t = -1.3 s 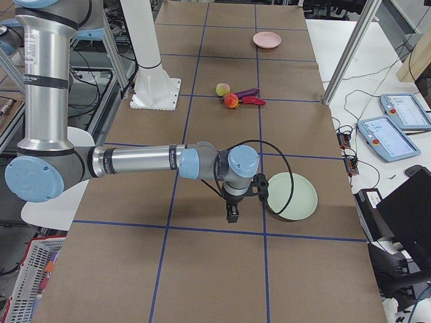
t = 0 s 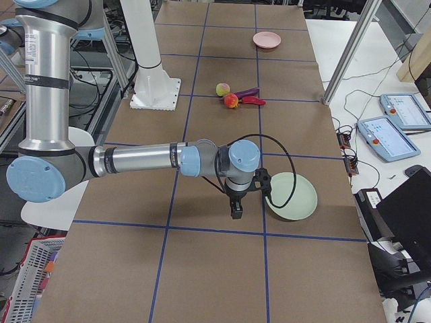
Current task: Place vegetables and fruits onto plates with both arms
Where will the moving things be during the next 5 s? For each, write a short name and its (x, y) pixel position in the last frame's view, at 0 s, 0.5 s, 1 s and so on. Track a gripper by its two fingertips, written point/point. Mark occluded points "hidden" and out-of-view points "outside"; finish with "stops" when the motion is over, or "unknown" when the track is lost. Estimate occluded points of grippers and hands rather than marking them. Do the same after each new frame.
purple eggplant: (242, 94) (242, 94) (242, 94) (242, 94) (242, 94) (242, 94) (245, 90) (253, 78) (273, 58) (281, 41) (282, 28)
robot's left gripper: outside/(254, 3) (259, 19)/(258, 26) (253, 48)/(256, 56) (253, 72)/(259, 80) (251, 85)/(256, 93) (249, 88)/(253, 96) (251, 90)/(253, 94) (264, 73)/(267, 77) (282, 52)/(287, 55) (291, 34)/(294, 37) (292, 24)/(294, 28)
robot's right gripper: (230, 192)/(233, 214) (229, 193)/(232, 215) (232, 190)/(236, 212) (234, 188)/(238, 210) (234, 188)/(238, 210) (234, 188)/(238, 211) (234, 186)/(238, 209) (235, 182)/(239, 205) (245, 167)/(250, 189) (262, 123)/(265, 141) (260, 97)/(260, 111)

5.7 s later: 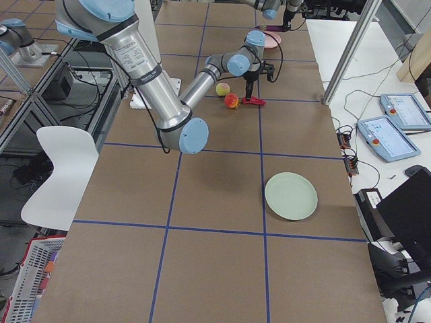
purple eggplant: (273, 28) (265, 36) (264, 38) stops
red pomegranate: (231, 101) (231, 101) (231, 101) (231, 101) (234, 98) (238, 94) (242, 90) (258, 93) (280, 107) (296, 125) (300, 140)
robot's left gripper: (282, 28)/(283, 32) (272, 36)/(272, 41) (274, 27)/(273, 38) (281, 15)/(280, 25) (283, 13)/(282, 23) (284, 13)/(283, 23) (284, 20)/(284, 29) (274, 46)/(276, 54) (262, 69)/(263, 77) (255, 83)/(255, 92) (252, 89)/(251, 98)
robot's right gripper: (249, 88)/(247, 101) (244, 85)/(242, 97) (243, 82)/(241, 93) (239, 90)/(238, 100) (236, 94)/(235, 105) (233, 95)/(232, 104) (241, 86)/(239, 95) (259, 86)/(257, 95) (283, 101)/(286, 112) (299, 120)/(303, 132) (303, 137)/(309, 149)

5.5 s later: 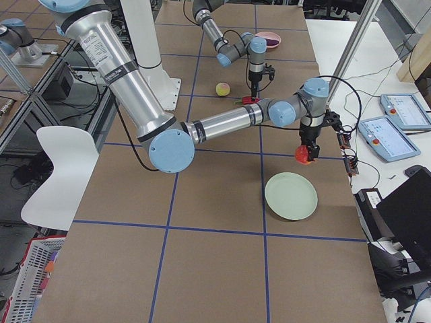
red chili pepper: (252, 101) (253, 100) (258, 93) (271, 77) (283, 60) (290, 36) (294, 8) (285, 17) (275, 26) (267, 33) (267, 35)
red pomegranate: (304, 155) (305, 162) (303, 168) (295, 175) (287, 182) (284, 184) stops
robot's left gripper: (253, 93)/(252, 101) (252, 97)/(252, 102) (258, 92)/(258, 95) (272, 75)/(272, 77) (282, 60)/(283, 62) (292, 29)/(293, 31) (294, 6)/(293, 9) (281, 10)/(280, 13) (271, 27)/(271, 29) (267, 31)/(267, 34) (267, 32)/(266, 35)
robot's right gripper: (304, 148)/(310, 160) (304, 155)/(311, 168) (303, 161)/(310, 174) (292, 172)/(298, 184) (283, 175)/(290, 187) (285, 155)/(293, 171) (280, 124)/(283, 140) (260, 96)/(259, 111) (245, 80)/(242, 94) (235, 69)/(232, 81) (226, 69)/(224, 81)

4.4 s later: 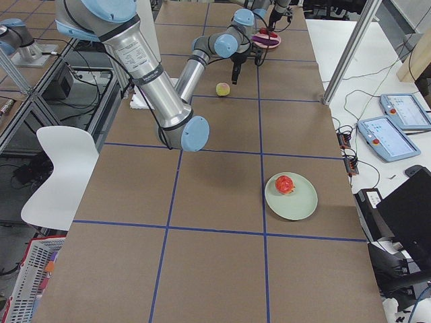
yellow peach: (223, 90) (223, 90) (223, 90) (223, 90) (223, 90) (223, 90) (223, 90) (223, 90) (229, 84) (238, 76) (257, 94)
robot's left gripper: (267, 31)/(267, 34) (267, 32)/(266, 35) (269, 26)/(268, 35) (272, 21)/(271, 30) (272, 20)/(272, 29) (272, 20)/(272, 29) (274, 18)/(273, 27) (276, 2)/(277, 11) outside outside outside
robot's right gripper: (238, 72)/(235, 84) (229, 68)/(226, 80) (220, 72)/(219, 83) (221, 72)/(220, 82) (223, 76)/(223, 86) (224, 81)/(224, 90) (223, 84)/(222, 93) (222, 85)/(222, 94) (225, 84)/(224, 92) (237, 72)/(236, 82) (254, 82)/(255, 92)

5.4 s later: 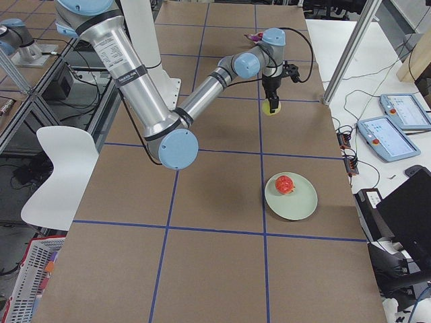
yellow peach: (271, 107) (282, 136) (292, 165) (302, 194) (299, 198) (296, 201) stops
robot's right gripper: (269, 102)/(273, 113) (288, 142)/(296, 154) (301, 176)/(310, 189) (298, 188)/(307, 201) (294, 190)/(304, 204) (294, 187)/(304, 203) (295, 177)/(305, 195) (273, 173)/(280, 194) (241, 190)/(244, 212) (239, 194)/(239, 217) (238, 188)/(237, 211)

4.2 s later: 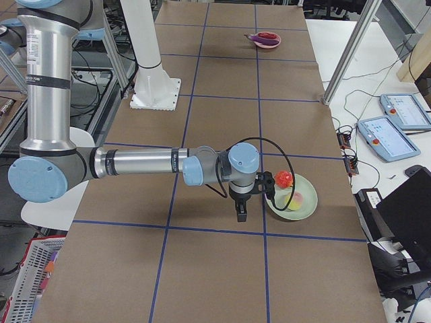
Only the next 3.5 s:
robot's right gripper: (238, 195)/(241, 217) (239, 190)/(238, 213) (238, 187)/(236, 211) (237, 187)/(235, 211) (237, 188)/(235, 211) (236, 188)/(235, 212) (234, 198)/(233, 221) (233, 200)/(233, 224)

